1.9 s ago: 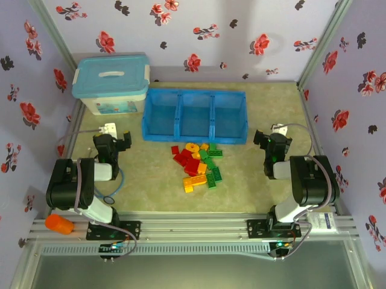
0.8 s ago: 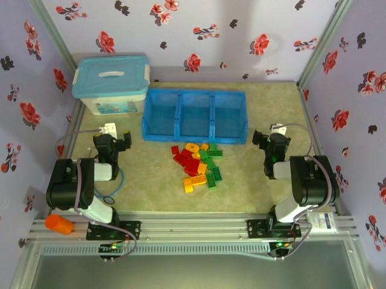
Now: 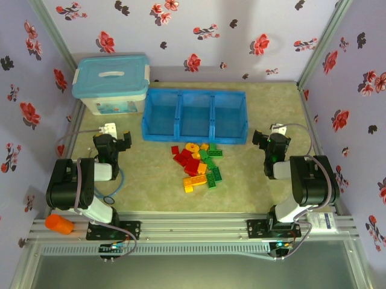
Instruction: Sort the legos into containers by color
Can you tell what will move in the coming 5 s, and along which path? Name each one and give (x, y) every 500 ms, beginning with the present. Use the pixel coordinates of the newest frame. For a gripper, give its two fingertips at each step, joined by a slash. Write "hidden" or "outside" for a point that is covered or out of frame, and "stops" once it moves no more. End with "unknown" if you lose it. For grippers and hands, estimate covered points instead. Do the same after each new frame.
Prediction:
robot's left gripper: (104, 134)/(125, 132) (104, 134)/(125, 132) (104, 134)/(125, 132) (103, 134)/(125, 132) (107, 119)/(130, 112) (152, 158)/(169, 158) (177, 165)/(190, 167) (187, 163)/(199, 165) (190, 164)/(199, 166) (192, 164)/(198, 165) (190, 161)/(196, 162)
robot's right gripper: (261, 131)/(281, 136) (261, 131)/(281, 136) (261, 131)/(281, 136) (258, 131)/(279, 134) (253, 121)/(274, 128) (235, 149)/(252, 154) (230, 168)/(244, 173) stops

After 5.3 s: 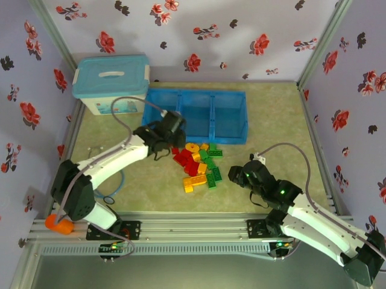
robot's left gripper: (176, 138)/(182, 138) (151, 110)/(156, 109) (149, 112)/(163, 109) (140, 128)/(156, 127) (142, 163)/(157, 162) (144, 171)/(160, 171) stops
robot's right gripper: (232, 170)/(243, 174) (232, 168)/(244, 172) (233, 169)/(244, 173) (234, 168)/(247, 170) (220, 166)/(233, 166) (217, 174)/(228, 175) (214, 172)/(223, 173) (225, 173)/(235, 174) (219, 173)/(231, 174) (219, 177)/(229, 177) (220, 175)/(226, 175)

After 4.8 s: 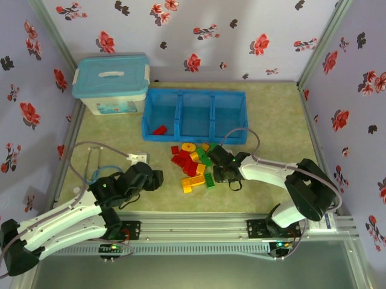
yellow curved lego brick: (186, 185) (186, 185) (186, 185) (186, 185) (186, 185) hidden hidden hidden hidden hidden (194, 131)
robot's left gripper: (145, 173)/(160, 173) (145, 174)/(160, 174) (150, 177)/(164, 178) (154, 179)/(168, 181) (164, 184)/(178, 187) (179, 184)/(193, 187) (183, 185)/(195, 187) (181, 185)/(188, 186) (186, 139)/(193, 139) (188, 119)/(196, 119) (180, 128)/(197, 130)
robot's right gripper: (220, 176)/(226, 176) (223, 165)/(230, 165) (228, 134)/(235, 135) (221, 127)/(241, 128) (220, 144)/(239, 144) (224, 156)/(243, 158) (228, 159)/(246, 162) (230, 159)/(248, 162) (231, 166)/(248, 169) stops

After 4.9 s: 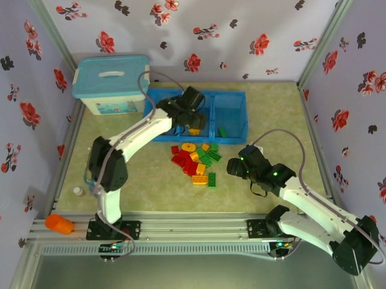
red lego brick: (187, 167) (187, 167) hidden hidden hidden hidden hidden hidden (158, 121) stops
robot's left gripper: (184, 119)/(201, 122) (177, 158)/(186, 159) (185, 164)/(192, 166) (185, 164)/(191, 165) (185, 165)/(189, 166) (182, 160)/(185, 160) (159, 129)/(162, 129) (156, 118)/(159, 118) (147, 119)/(162, 118) (144, 156)/(158, 156) (144, 177)/(157, 177)
robot's right gripper: (232, 165)/(249, 169) (230, 171)/(246, 175) (230, 172)/(245, 176) (230, 173)/(245, 177) (230, 173)/(246, 177) (230, 172)/(245, 176) (231, 173)/(245, 177) (231, 173)/(246, 176) (230, 174)/(245, 177) (214, 170)/(230, 170) (197, 177)/(213, 175)

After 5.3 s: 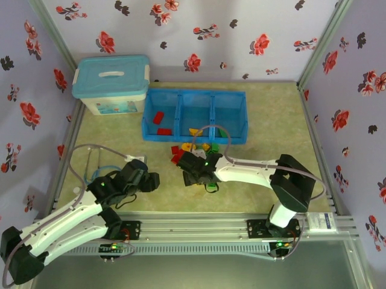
yellow rectangular lego brick: (200, 179) hidden hidden hidden hidden hidden hidden hidden (194, 123) hidden hidden
robot's left gripper: (143, 178)/(156, 177) (142, 179)/(155, 178) (141, 179)/(154, 178) (141, 180)/(154, 179) (141, 180)/(154, 179) (141, 181)/(154, 180) (141, 179)/(153, 178) (141, 179)/(154, 178) (142, 181)/(155, 181) (146, 181)/(159, 181) (160, 172)/(175, 174)
robot's right gripper: (190, 178)/(207, 175) (188, 182)/(204, 178) (180, 184)/(196, 179) (181, 181)/(200, 178) (181, 182)/(200, 182) (183, 184)/(196, 183) (181, 173)/(195, 172) (191, 128)/(204, 129) (187, 119)/(201, 119) (189, 119)/(210, 117) (205, 148)/(226, 148)

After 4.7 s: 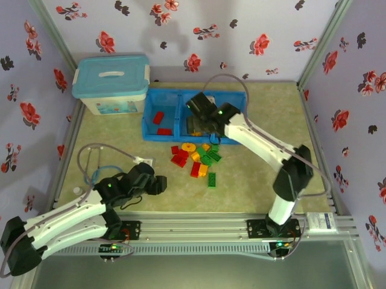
red lego brick: (179, 161) hidden hidden hidden hidden hidden hidden hidden hidden hidden (164, 126)
robot's left gripper: (150, 179)/(164, 180) (166, 167)/(181, 170) (172, 158)/(187, 163) (174, 157)/(188, 163) (174, 156)/(187, 162) (173, 163)/(186, 168) (167, 160)/(184, 165) (169, 162)/(185, 166) (171, 163)/(183, 166) (154, 135)/(167, 134) (152, 116)/(168, 115)
robot's right gripper: (194, 125)/(215, 124) (209, 157)/(230, 158) (218, 163)/(238, 165) (220, 166)/(240, 168) (221, 167)/(240, 170) (222, 166)/(241, 170) stops

